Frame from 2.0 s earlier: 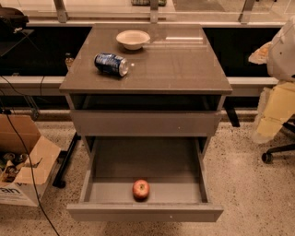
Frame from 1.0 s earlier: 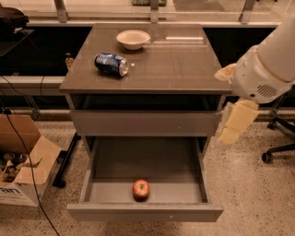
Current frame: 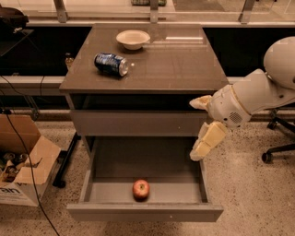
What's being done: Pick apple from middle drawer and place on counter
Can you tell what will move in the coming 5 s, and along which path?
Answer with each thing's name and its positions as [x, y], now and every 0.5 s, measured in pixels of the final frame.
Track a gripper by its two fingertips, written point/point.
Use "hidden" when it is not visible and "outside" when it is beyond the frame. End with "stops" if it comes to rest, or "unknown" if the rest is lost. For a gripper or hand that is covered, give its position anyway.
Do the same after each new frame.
robot gripper: [193, 159]/[190, 103] [188, 162]/[189, 108] [178, 170]/[186, 121] [172, 177]/[180, 133] [169, 183]/[177, 144] [165, 184]/[174, 147] [159, 186]/[170, 150] [152, 189]/[163, 154] [144, 193]/[157, 159] [141, 196]/[155, 163] [139, 198]/[155, 166]

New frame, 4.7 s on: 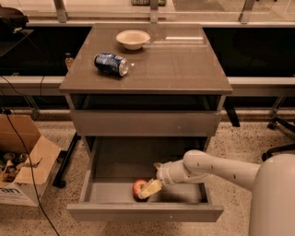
red apple: [141, 189] [141, 189] [141, 189] [140, 188] [139, 187] [148, 177] [159, 164] [175, 133] [180, 107] [182, 88] [179, 80]
robot gripper: [140, 197]/[154, 165] [138, 198]/[155, 167] [136, 197]/[151, 171] [134, 195]/[145, 174] [131, 193]/[138, 177] [140, 182]/[146, 166] [153, 170]/[157, 153] [168, 141]/[171, 121] [173, 117]/[175, 95] [174, 99]/[176, 76] [171, 90]/[175, 67]

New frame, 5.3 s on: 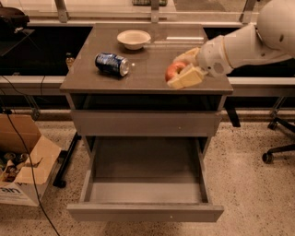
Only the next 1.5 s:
red apple: [178, 75] [175, 60] stops
robot gripper: [169, 84]/[174, 62] [165, 66]/[173, 47] [163, 63]/[172, 47] [163, 63]/[172, 48]

